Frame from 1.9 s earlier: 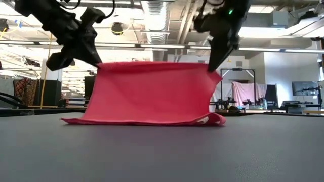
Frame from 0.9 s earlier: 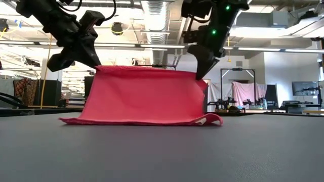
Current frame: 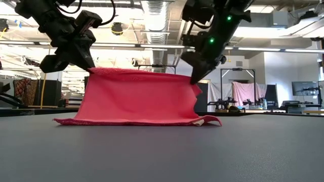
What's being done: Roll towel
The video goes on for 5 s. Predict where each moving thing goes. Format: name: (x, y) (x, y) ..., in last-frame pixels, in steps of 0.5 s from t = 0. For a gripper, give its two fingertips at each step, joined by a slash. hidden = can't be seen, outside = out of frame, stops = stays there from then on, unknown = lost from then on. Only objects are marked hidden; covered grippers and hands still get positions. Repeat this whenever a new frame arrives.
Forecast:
red towel: (139, 99) (136, 102) (150, 116) stops
robot's left gripper: (94, 72)/(94, 72) (95, 72)/(95, 72) (89, 77)/(91, 75) (88, 78)/(91, 75) (89, 78)/(91, 75) (90, 89)/(92, 88) (110, 102)/(109, 103) (119, 98)/(117, 100) (125, 111)/(122, 114) (132, 106)/(130, 108) (129, 108)/(128, 109)
robot's right gripper: (195, 84)/(195, 84) (196, 100)/(197, 99) (193, 101)/(197, 101) (195, 102)/(205, 103) (199, 75)/(208, 78) (200, 82)/(207, 85) (211, 96)/(218, 96) stops

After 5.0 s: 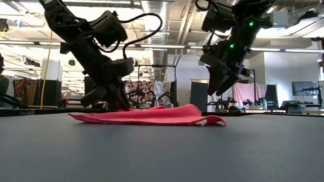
red towel: (150, 116) (149, 116) (148, 117) (148, 117) (147, 117) (147, 117) (145, 115) (143, 114) (142, 114) stops
robot's left gripper: (129, 108)/(128, 109) (128, 109)/(128, 110) (124, 114)/(121, 117) (126, 109)/(121, 115) (131, 106)/(126, 113) (128, 110)/(127, 111) (133, 102)/(133, 102) (137, 93)/(137, 93) (128, 97)/(128, 97) (128, 90)/(128, 90) (122, 94)/(122, 94)
robot's right gripper: (210, 94)/(218, 95) (210, 94)/(218, 95) (210, 94)/(218, 95) (210, 94)/(218, 95) (210, 94)/(218, 95) (210, 95)/(218, 95) (210, 95)/(218, 95) (209, 98)/(218, 100) (203, 97)/(212, 103) (205, 105)/(214, 111) (204, 103)/(213, 109)

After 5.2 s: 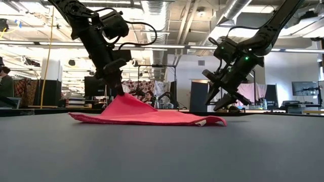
robot's left gripper: (122, 95)/(122, 95) (122, 93)/(122, 93) (118, 88)/(118, 88) (116, 90)/(116, 90) (116, 90)/(116, 90) (116, 90)/(116, 90) (119, 89)/(119, 89) (119, 89)/(119, 89) (119, 89)/(119, 89) (114, 90)/(114, 90) (113, 74)/(113, 74)
robot's right gripper: (205, 103)/(214, 109) (202, 110)/(212, 117) (190, 112)/(198, 121) (192, 115)/(195, 117) (192, 114)/(198, 119) (193, 113)/(202, 121) (189, 120)/(197, 126) (186, 120)/(194, 127) (188, 123)/(191, 126) (190, 117)/(190, 117) (192, 104)/(192, 104)

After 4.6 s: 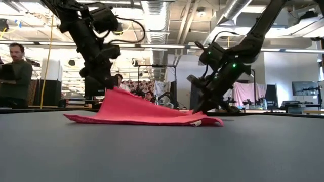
red towel: (136, 112) (139, 107) (140, 106) (146, 104) (149, 104) (149, 103) (146, 104) (140, 106) (133, 108) stops
robot's left gripper: (112, 88)/(112, 88) (113, 74)/(113, 74) (108, 76)/(108, 76) (111, 74)/(111, 74) stops
robot's right gripper: (194, 115)/(194, 115) (190, 100)/(190, 100) (190, 99)/(191, 99) (190, 87)/(191, 88) (190, 84)/(191, 85) (190, 83)/(190, 83) (192, 86)/(195, 88) (190, 83)/(194, 85) (190, 99)/(193, 103) (186, 105)/(189, 109) (179, 109)/(183, 113)

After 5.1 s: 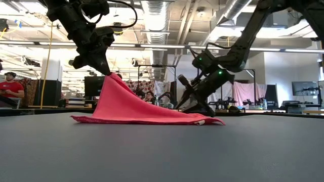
red towel: (133, 108) (133, 107) (132, 107) (132, 108) (132, 108) (132, 108) (133, 108) (134, 108) (136, 107) (139, 106) (142, 104)
robot's left gripper: (110, 74)/(110, 74) (108, 75)/(108, 75) (108, 75)/(108, 75) (108, 75)/(108, 75) (108, 75)/(108, 75) (108, 75)/(108, 75) (108, 75)/(108, 75) (109, 75)/(109, 75) (109, 76)/(109, 76) (99, 80)/(99, 80) (106, 75)/(106, 75)
robot's right gripper: (175, 107)/(179, 112) (175, 109)/(183, 116) (173, 104)/(181, 113) (175, 107)/(183, 115) (174, 109)/(183, 117) (174, 111)/(180, 117) (178, 113)/(179, 114) (176, 113)/(176, 113) (172, 101)/(172, 101) (177, 94)/(177, 94) (175, 84)/(175, 84)

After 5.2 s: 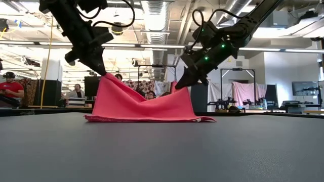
red towel: (142, 104) (146, 101) (148, 102) (149, 106) (143, 113) stops
robot's left gripper: (105, 74)/(105, 74) (105, 71)/(105, 71) (95, 86)/(95, 86) (93, 96)/(93, 96) stops
robot's right gripper: (176, 87)/(176, 87) (176, 75)/(176, 75) (187, 82)/(187, 83) (196, 89)/(197, 90) (196, 90)/(201, 92) (188, 107)/(194, 110) (189, 105)/(195, 108) (191, 108)/(197, 111) stops

